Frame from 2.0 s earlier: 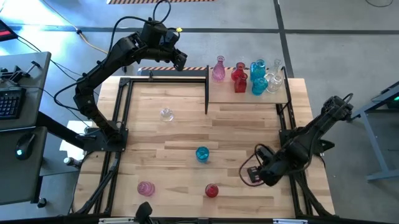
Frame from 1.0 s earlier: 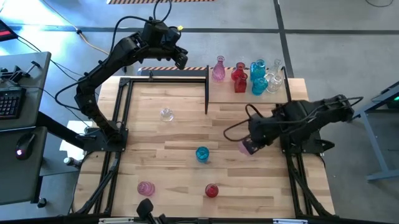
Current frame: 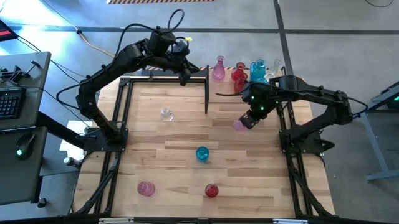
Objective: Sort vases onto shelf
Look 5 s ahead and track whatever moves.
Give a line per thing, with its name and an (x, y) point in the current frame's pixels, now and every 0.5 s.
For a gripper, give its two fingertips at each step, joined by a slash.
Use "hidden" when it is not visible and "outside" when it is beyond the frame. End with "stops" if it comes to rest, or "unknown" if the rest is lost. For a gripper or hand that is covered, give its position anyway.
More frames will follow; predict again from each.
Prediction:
pink glass vase: (239, 125) (240, 121) (240, 119) (239, 119) (239, 121) (238, 124) (236, 127) (233, 129) (232, 128) (229, 127) (229, 126)
robot's left gripper: (198, 70)/(199, 70) (203, 82)/(204, 83) (204, 84)/(204, 85) (204, 85)/(206, 90) (207, 95)/(209, 106) (212, 110)/(213, 122) (218, 119)/(220, 130) (229, 119)/(232, 130) (230, 121)/(232, 132) (232, 117)/(234, 130) (231, 116)/(234, 129)
robot's right gripper: (247, 122)/(247, 122) (247, 117)/(247, 117) (247, 116)/(247, 116) (247, 116)/(247, 116) (247, 117)/(247, 117) (246, 120)/(246, 120) (241, 125)/(241, 125) (241, 125)/(241, 125) (238, 124)/(238, 124) (235, 124)/(235, 124) (233, 124)/(233, 124)

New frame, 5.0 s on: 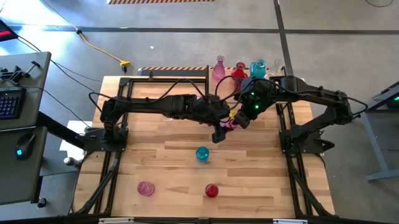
pink glass vase: (229, 126) (228, 125) (228, 126) (228, 126) (227, 128) (226, 124) (225, 120) (224, 116) (223, 99) (221, 82) (221, 82)
robot's left gripper: (231, 116)/(234, 129) (231, 114)/(234, 127) (231, 117)/(233, 130) (232, 122)/(233, 127) (232, 123)/(233, 127) (232, 124)/(233, 128) (229, 124)/(230, 128) (226, 116)/(227, 121) (226, 99)/(227, 103) (222, 85)/(224, 88) (227, 77)/(229, 81)
robot's right gripper: (233, 124)/(233, 124) (233, 123)/(233, 123) (233, 124)/(233, 124) (232, 123)/(232, 123) (232, 122)/(232, 122) (232, 123)/(233, 123) (231, 122)/(234, 120) (236, 113)/(238, 111) (245, 99)/(247, 97) (247, 93)/(248, 91) (248, 90)/(249, 87)

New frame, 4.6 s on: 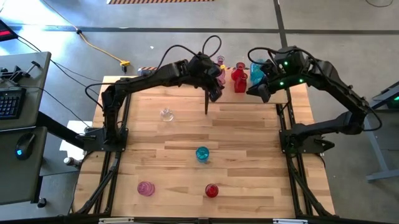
pink glass vase: (220, 78) (221, 83) (223, 88) (222, 88) (220, 84) (211, 80) (203, 75) (201, 76) (213, 79) (216, 80) (220, 82)
robot's left gripper: (222, 84)/(224, 88) (227, 77)/(229, 81) (227, 83)/(229, 87) (226, 83)/(228, 87) (223, 84)/(225, 87) (216, 74)/(218, 78) (206, 70)/(208, 74) (205, 70)/(207, 73) (217, 72)/(218, 75) (222, 74)/(224, 78) (225, 76)/(226, 80)
robot's right gripper: (247, 92)/(249, 90) (248, 90)/(249, 87) (248, 90)/(250, 87) (248, 90)/(250, 87) (250, 87)/(252, 83) stops

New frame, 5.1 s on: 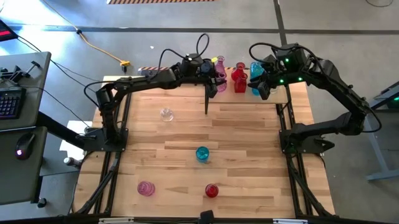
robot's left gripper: (225, 77)/(227, 81) (225, 78)/(227, 82) (225, 76)/(226, 80) (225, 75)/(226, 78) (224, 74)/(226, 78) (224, 76)/(226, 79) (224, 76)/(226, 80) (222, 75)/(225, 82) (222, 73)/(225, 80) (223, 71)/(225, 78) (221, 67)/(224, 74)

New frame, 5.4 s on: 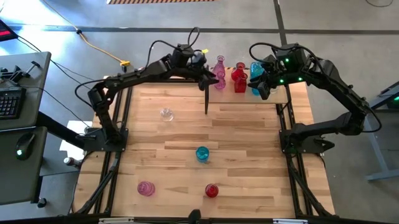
robot's left gripper: (216, 77)/(219, 81) (201, 103)/(204, 107) (180, 124)/(184, 131) (162, 144)/(165, 154) (165, 127)/(169, 136) (165, 106)/(171, 113) (166, 100)/(172, 107) (166, 107)/(172, 113) (161, 109)/(167, 114) (149, 108)/(155, 114) (152, 111)/(158, 116)

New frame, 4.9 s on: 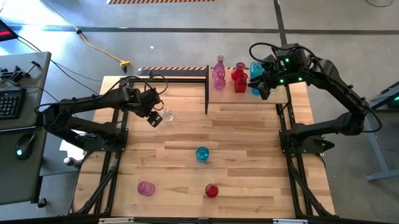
clear glass vase: (166, 114) (166, 114) (166, 114) (166, 114) (166, 114) (166, 114) (166, 115) (165, 115) (164, 115) (165, 110) (167, 103)
robot's left gripper: (150, 111)/(156, 117) (161, 109)/(166, 115) (165, 109)/(170, 115) (162, 108)/(167, 114) (163, 108)/(168, 113) (164, 110)/(167, 113) (164, 110)/(167, 112) (162, 110)/(164, 113) (160, 110)/(162, 113) (160, 105)/(161, 108) (162, 95)/(164, 98)

